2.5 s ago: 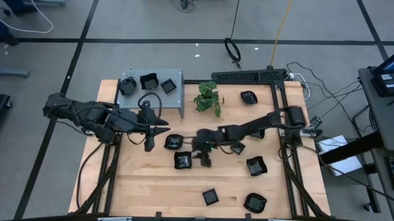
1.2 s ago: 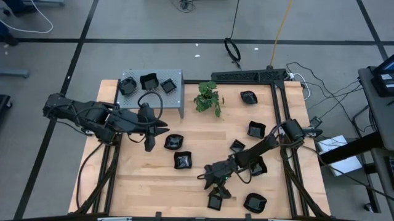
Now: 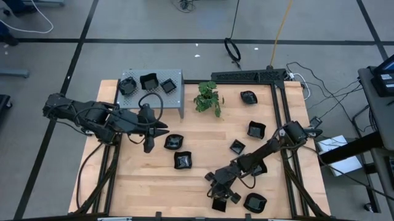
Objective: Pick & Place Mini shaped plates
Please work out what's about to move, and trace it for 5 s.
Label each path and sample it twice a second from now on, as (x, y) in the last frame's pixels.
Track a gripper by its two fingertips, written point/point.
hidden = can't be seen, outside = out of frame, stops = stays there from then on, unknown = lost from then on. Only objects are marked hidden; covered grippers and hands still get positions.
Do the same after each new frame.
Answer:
small flat black square plate: (219, 204) (215, 204) (200, 195) (190, 175) (186, 169) (186, 171) stops
black wavy square plate: (183, 160) (183, 160) (182, 159) (179, 156) stops
robot's right gripper: (213, 204)/(209, 200) (210, 201)/(209, 201) (195, 185)/(195, 185) (186, 159)/(186, 159) (188, 167)/(188, 166) (187, 166)/(186, 163) (201, 163)/(199, 158) (227, 151)/(228, 145) (229, 153)/(230, 146) (230, 153)/(231, 147) (225, 152)/(225, 150)

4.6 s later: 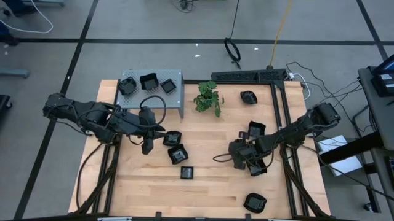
small flat black square plate: (236, 147) (232, 149) (232, 149) (236, 146) (235, 146) (235, 145) (224, 149) (211, 153) (196, 160) stops
robot's right gripper: (230, 153)/(231, 147) (223, 152)/(223, 151) (222, 158)/(223, 154) (228, 157)/(228, 151) (228, 155)/(228, 149) (232, 151)/(233, 146) (232, 149)/(232, 148) (214, 156)/(214, 156) (197, 165)/(197, 165) (192, 171)/(191, 167) (213, 155)/(212, 150)

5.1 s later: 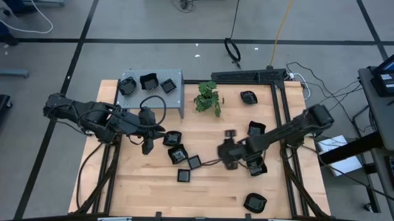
black wavy square plate: (257, 130) (257, 130) (257, 130) (253, 129) (235, 130) (214, 132) (197, 136) (193, 138) stops
robot's right gripper: (221, 150)/(221, 145) (246, 142)/(248, 136) (252, 136)/(254, 130) (247, 134)/(247, 132) (227, 137)/(227, 137) (204, 140)/(204, 140) (191, 144)/(191, 144) (189, 148)/(189, 143) (204, 144)/(204, 138) (230, 133)/(231, 127) (237, 132)/(238, 127)

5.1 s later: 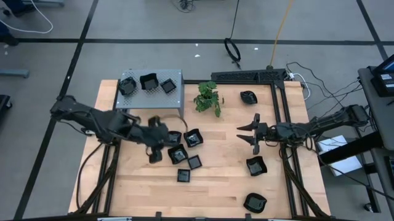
black wavy square plate: (178, 154) (178, 154) (178, 154) (178, 154) (178, 153) (178, 153) (178, 152) (176, 139) (168, 103) hidden hidden
robot's left gripper: (171, 140)/(171, 144) (174, 156)/(173, 160) (179, 156)/(180, 162) (184, 160)/(186, 168) (181, 154)/(183, 162) (181, 154)/(183, 158) (180, 160)/(180, 161) (182, 149)/(182, 149) (171, 103)/(171, 103) (154, 83)/(154, 83) (149, 79)/(150, 80)

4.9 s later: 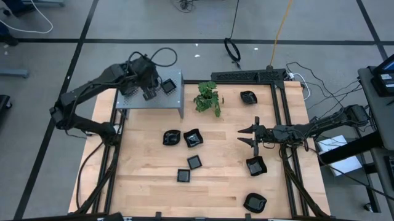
black leaf-shaped plate: (172, 138) (172, 138) (172, 138) (172, 138) (172, 138) (172, 138) (172, 138) (172, 137) (174, 137) (175, 137) (178, 131)
robot's left gripper: (150, 80)/(150, 80) (152, 82)/(152, 82) (152, 82)/(152, 82) (150, 79)/(153, 84) (158, 87)/(161, 92) (166, 122)/(168, 128) (174, 140)/(174, 145) (171, 141)/(171, 146) (171, 141)/(171, 146) (174, 144)/(174, 144) (178, 139)/(178, 139)

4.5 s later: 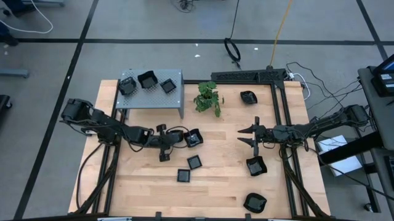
black leaf-shaped plate: (175, 137) (178, 131) (170, 106) (128, 85) stops
robot's left gripper: (174, 144)/(174, 144) (178, 139)/(178, 139) (175, 113)/(175, 113) (144, 84)/(145, 84) (132, 86)/(132, 86) (131, 87)/(132, 87) (129, 86)/(133, 88) (132, 82)/(136, 86) (158, 101)/(161, 105) (181, 136)/(181, 141) (191, 139)/(192, 146)

